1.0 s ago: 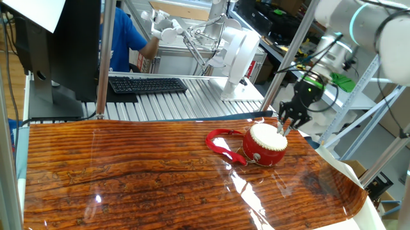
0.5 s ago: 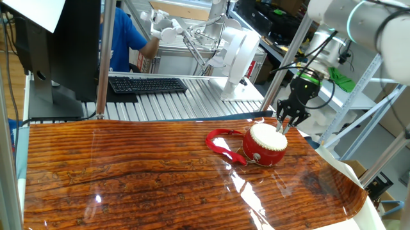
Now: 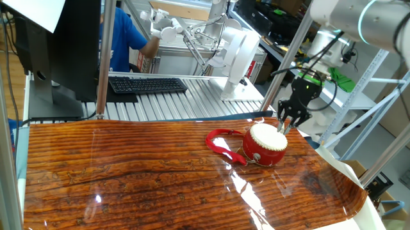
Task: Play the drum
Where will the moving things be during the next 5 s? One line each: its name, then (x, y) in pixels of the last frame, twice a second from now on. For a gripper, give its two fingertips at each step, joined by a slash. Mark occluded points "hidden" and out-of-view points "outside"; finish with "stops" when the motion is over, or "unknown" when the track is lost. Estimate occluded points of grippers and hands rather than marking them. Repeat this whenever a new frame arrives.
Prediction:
gripper: (278, 133)/(281, 134) (274, 136)/(278, 138) (263, 146)/(265, 148) (265, 139)/(268, 141) (272, 123)/(276, 125) (268, 128)/(271, 129) (267, 126)/(270, 127) (268, 129)/(271, 130) (269, 128)/(272, 130) (268, 133)/(271, 134) (265, 138)/(267, 139)

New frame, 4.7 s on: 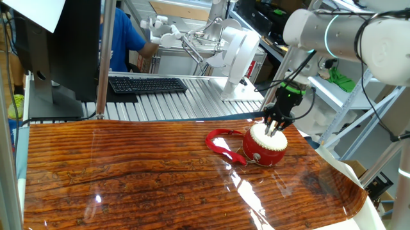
gripper: (266, 136)/(269, 137) (263, 141)/(266, 143) (262, 144)/(265, 145) (262, 145)/(264, 147) (261, 145)/(264, 146) (261, 146)/(264, 147) (261, 146)/(264, 148) (261, 146)/(264, 147) (261, 146)/(264, 148) (260, 145)/(264, 148) (259, 146)/(268, 151)

